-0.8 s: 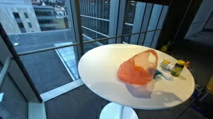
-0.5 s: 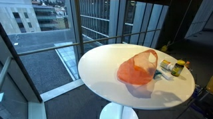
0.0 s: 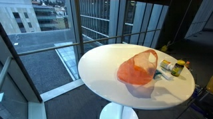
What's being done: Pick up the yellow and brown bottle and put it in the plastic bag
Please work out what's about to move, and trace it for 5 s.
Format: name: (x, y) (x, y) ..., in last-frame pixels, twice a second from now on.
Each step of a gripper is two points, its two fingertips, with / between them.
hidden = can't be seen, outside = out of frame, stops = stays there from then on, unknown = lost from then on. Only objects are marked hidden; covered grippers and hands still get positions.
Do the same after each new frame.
brown bottle with yellow cap and label: (178, 68) (178, 68) (178, 68) (178, 68) (178, 68) (178, 68) (178, 68) (178, 68) (178, 68) (180, 66) (182, 62)
gripper: outside outside outside/(206, 41) outside/(202, 45) (212, 45)/(195, 46) (199, 52)/(184, 52) (193, 58)/(179, 58) (191, 62)/(177, 61) (186, 65)/(177, 64) (184, 63)/(178, 63) (189, 57)/(182, 58)

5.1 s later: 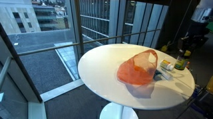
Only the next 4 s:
brown bottle with yellow cap and label: (182, 60) (173, 52) (160, 50) (146, 54) (142, 61) (139, 65) (139, 66) (139, 68) (139, 69)
gripper: (189, 55)/(182, 56) (180, 47)/(173, 48) (167, 44)/(161, 45) (151, 48)/(146, 49) (146, 57)/(141, 58) (143, 61)/(138, 62) (143, 63)/(138, 64) (146, 62)/(137, 64) (150, 60)/(137, 61)

